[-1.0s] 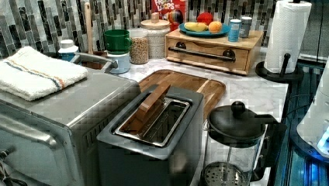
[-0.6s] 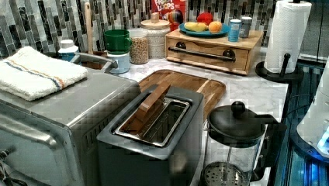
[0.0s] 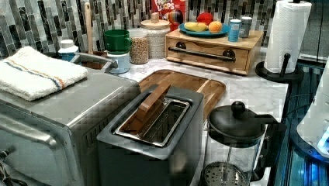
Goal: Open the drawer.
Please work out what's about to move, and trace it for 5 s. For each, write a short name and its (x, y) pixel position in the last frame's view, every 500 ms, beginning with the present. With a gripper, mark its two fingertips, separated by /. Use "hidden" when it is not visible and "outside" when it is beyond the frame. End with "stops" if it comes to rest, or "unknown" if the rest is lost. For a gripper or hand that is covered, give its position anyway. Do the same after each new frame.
robot gripper: outside outside outside (179, 10)/(191, 3) (175, 11)/(188, 4) (174, 25)/(187, 16) (181, 43)/(192, 35) (186, 57)/(198, 49) (188, 62)/(200, 53) (190, 64)/(202, 54) (185, 67)/(199, 57)

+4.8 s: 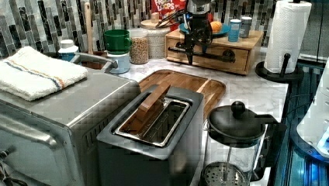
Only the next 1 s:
wooden drawer with black handle: (211, 51) (206, 55) (198, 62)
robot gripper: (190, 65)/(204, 55) (177, 70)/(192, 60) (164, 79)/(181, 69)

